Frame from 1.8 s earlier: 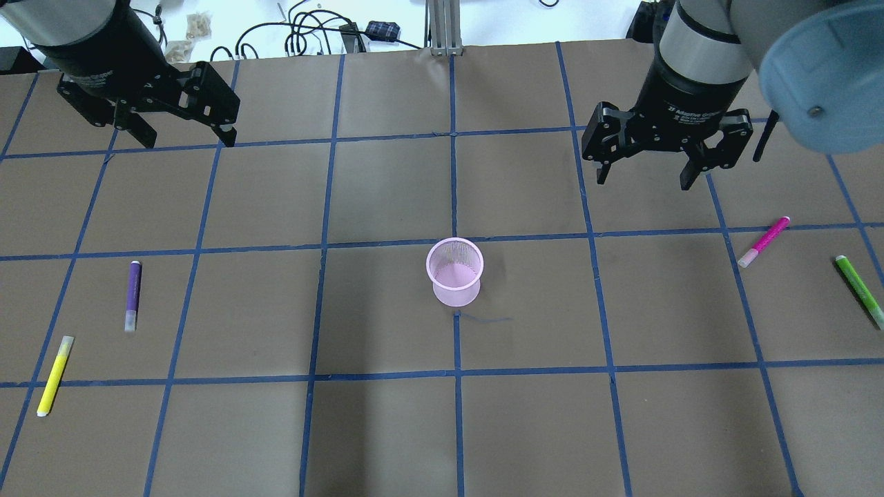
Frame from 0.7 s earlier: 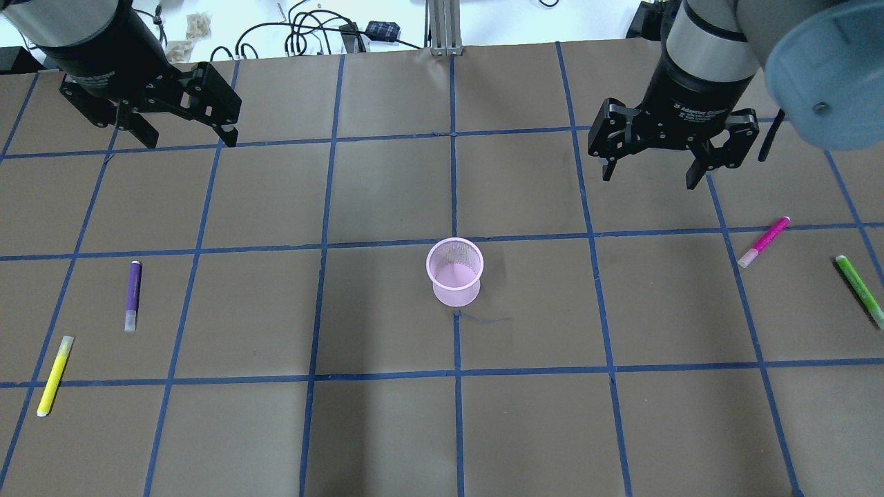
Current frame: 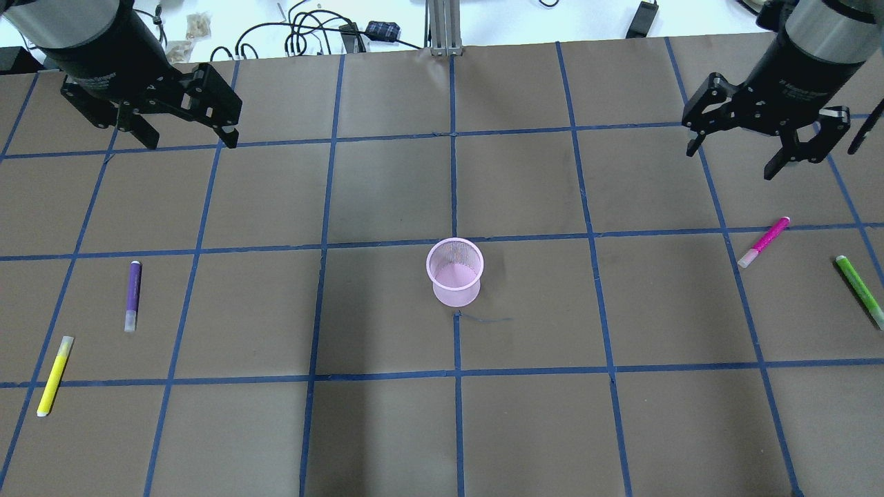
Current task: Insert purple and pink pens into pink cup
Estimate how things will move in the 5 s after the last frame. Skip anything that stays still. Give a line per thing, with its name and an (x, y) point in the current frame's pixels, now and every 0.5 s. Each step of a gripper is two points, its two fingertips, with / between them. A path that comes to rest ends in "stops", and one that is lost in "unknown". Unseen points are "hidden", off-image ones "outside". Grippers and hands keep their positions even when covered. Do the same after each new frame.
pink pen: (764, 242) (764, 242) (764, 242) (764, 242) (764, 242) (764, 242) (765, 241) (774, 225) (736, 187) (643, 166) (542, 159)
robot's left gripper: (160, 144)/(233, 142) (154, 160)/(225, 157) (132, 168)/(203, 165) (73, 203)/(140, 190) (80, 244)/(137, 229) (84, 262)/(137, 249) (97, 276)/(144, 266) (101, 284)/(146, 275) (106, 287)/(149, 278) (115, 291)/(150, 283) (126, 291)/(146, 287)
robot's right gripper: (690, 153)/(760, 174) (760, 142)/(825, 169) (790, 155)/(846, 184) (782, 177)/(832, 205) (762, 203)/(806, 232) (755, 213)/(797, 241) (767, 224)/(779, 231) (776, 210)/(784, 215) (749, 165)/(757, 170) (655, 134)/(664, 140) (557, 130)/(566, 136)

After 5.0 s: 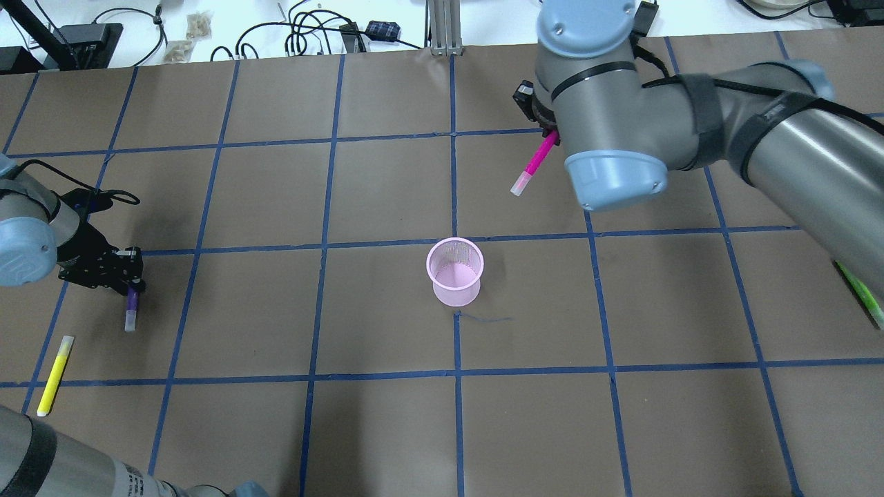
pink pen: (535, 162) hidden (477, 204) (468, 217) (458, 229) hidden hidden (453, 261) stops
purple pen: (133, 295) (133, 294) (124, 278) (120, 274) (116, 270) (114, 264) (110, 240) (157, 209) (225, 177) (290, 170) (348, 179)
robot's left gripper: (127, 291)/(145, 287) (133, 290)/(142, 288) (123, 272)/(132, 269) (116, 263)/(126, 260) (115, 262)/(124, 260) (111, 257)/(121, 255) (110, 230)/(120, 228) (152, 198)/(163, 196) (223, 163)/(234, 161) (284, 153)/(295, 151) (347, 160)/(358, 159)
robot's right gripper: (550, 133)/(559, 139) (496, 168)/(505, 173) (485, 185)/(494, 189) (472, 199)/(480, 203) (460, 208)/(468, 213) (449, 211)/(465, 218) (436, 189)/(487, 206) (512, 149)/(571, 169) (598, 157)/(668, 171) (627, 165)/(699, 171) (610, 167)/(681, 173)

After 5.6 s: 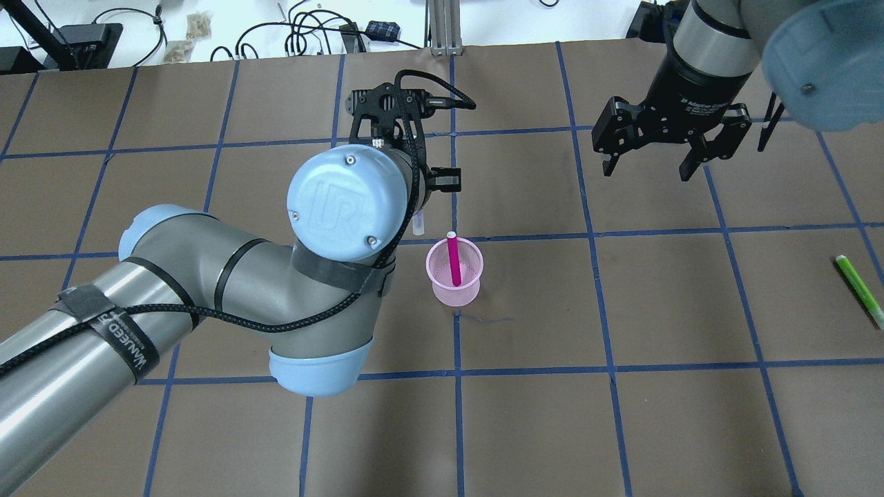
purple pen: (416, 191) (422, 204) (427, 212) (432, 217) (437, 222) (441, 230) (450, 255) stops
robot's left gripper: (410, 175)/(422, 175) (420, 194)/(432, 194) (422, 201)/(433, 200) (430, 204)/(441, 203) (433, 208)/(444, 207) (434, 213)/(444, 212) (419, 217)/(458, 209) (411, 211)/(465, 200) (383, 160)/(439, 146) (291, 123)/(352, 110) (219, 130)/(286, 117)
robot's right gripper: (608, 171)/(678, 176) (606, 171)/(677, 176) (603, 172)/(674, 177) (604, 171)/(675, 176) (605, 172)/(676, 176) (607, 182)/(678, 186) (610, 193)/(679, 199) (610, 194)/(681, 199) (621, 196)/(694, 198) stops

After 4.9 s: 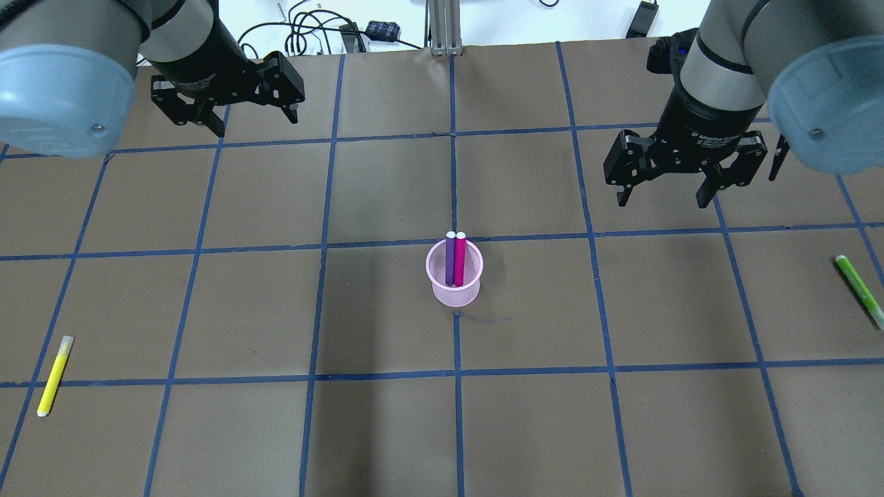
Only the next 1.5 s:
robot's left gripper: (227, 130)/(293, 117) (203, 130)/(274, 117) (188, 145)/(262, 138) (188, 137)/(262, 131)

